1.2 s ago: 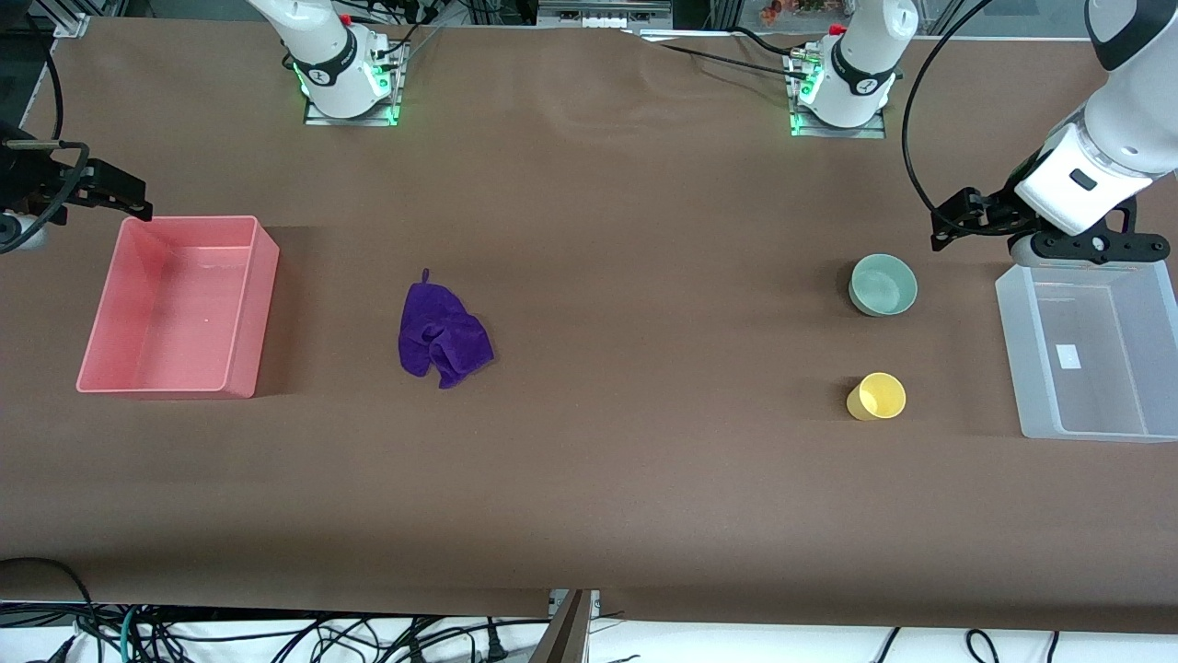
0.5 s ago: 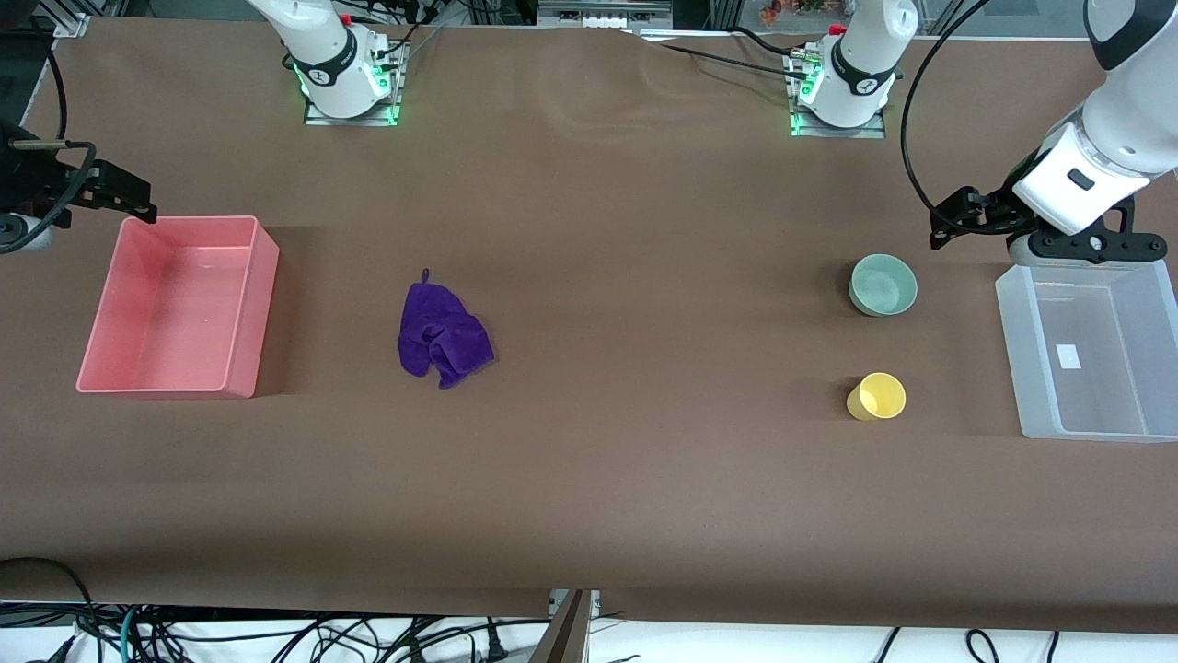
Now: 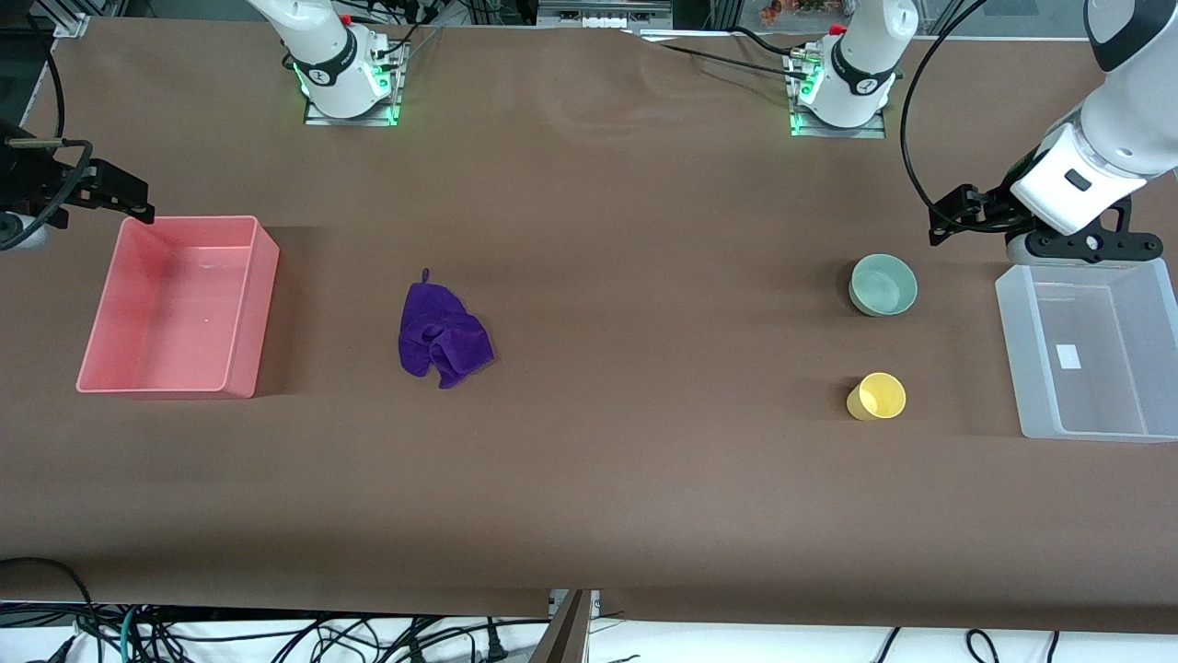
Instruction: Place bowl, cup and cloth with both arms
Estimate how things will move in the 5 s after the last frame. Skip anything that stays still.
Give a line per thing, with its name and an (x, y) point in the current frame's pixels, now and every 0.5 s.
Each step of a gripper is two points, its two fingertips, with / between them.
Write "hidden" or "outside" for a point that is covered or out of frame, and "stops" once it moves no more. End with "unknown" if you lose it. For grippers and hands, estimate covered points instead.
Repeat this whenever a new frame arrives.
green bowl: (883, 285) (883, 285) (883, 285) (883, 285) (882, 285) (877, 282) (917, 282) (1048, 280) (1084, 303) (1074, 324) (1077, 326)
purple cloth: (444, 333) (444, 333) (444, 333) (444, 333) (444, 333) (445, 335) (450, 337) (433, 344) (342, 324) (213, 300) (147, 298)
robot's left gripper: (935, 238)/(1003, 241) (935, 238)/(1003, 240) (940, 240)/(1005, 244) (921, 289)/(972, 306) (889, 290)/(921, 309) (886, 298)/(899, 308) (923, 311)/(924, 312) (1094, 304)/(1096, 306) (1126, 327)/(1128, 328) (1100, 338)/(1113, 344) (1100, 317)/(1149, 348)
robot's right gripper: (69, 220)/(148, 216) (67, 233)/(146, 229) (108, 257)/(180, 252) (239, 311)/(300, 305) (363, 319)/(414, 316) (413, 320)/(460, 314) (433, 323)/(461, 319) (420, 330)/(421, 330) (349, 307)/(350, 307) (131, 272)/(132, 271) (116, 274)/(116, 273)

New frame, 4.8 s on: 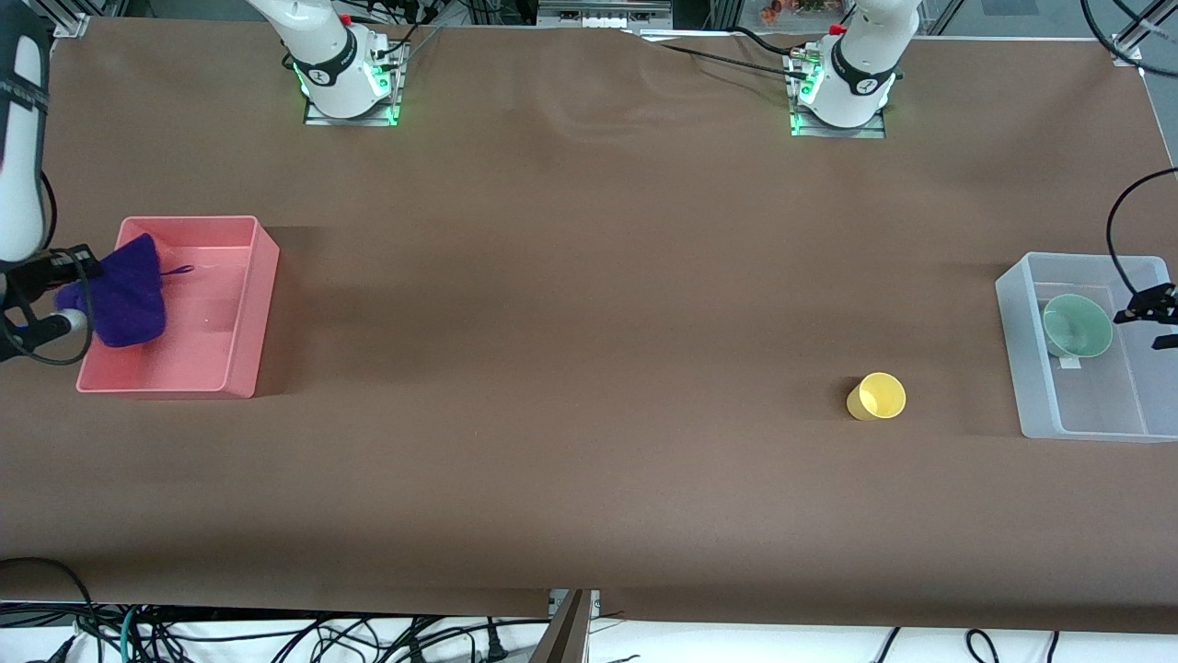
yellow cup: (876, 396) (876, 396) (876, 396) (895, 386) (944, 360) (1046, 332) (1092, 320) (1082, 324) stops
purple cloth: (121, 293) (190, 307) (204, 312) stops
robot's left gripper: (1117, 319)/(1150, 341) (971, 350)/(1024, 376) (888, 390)/(932, 398) (883, 399)/(894, 399) (921, 371)/(923, 371) (1110, 329)/(1113, 330) (1105, 329)/(1107, 330) (1090, 327)/(1109, 337) (1055, 298)/(1111, 319) (977, 260)/(1044, 273) (968, 248)/(1040, 256)
robot's right gripper: (96, 268)/(97, 268) (146, 282)/(147, 282) (117, 295)/(149, 281) (86, 277)/(153, 257) (68, 227)/(150, 214) (59, 213)/(142, 201) (55, 215)/(138, 205) (60, 227)/(142, 216) (58, 230)/(140, 220) stops

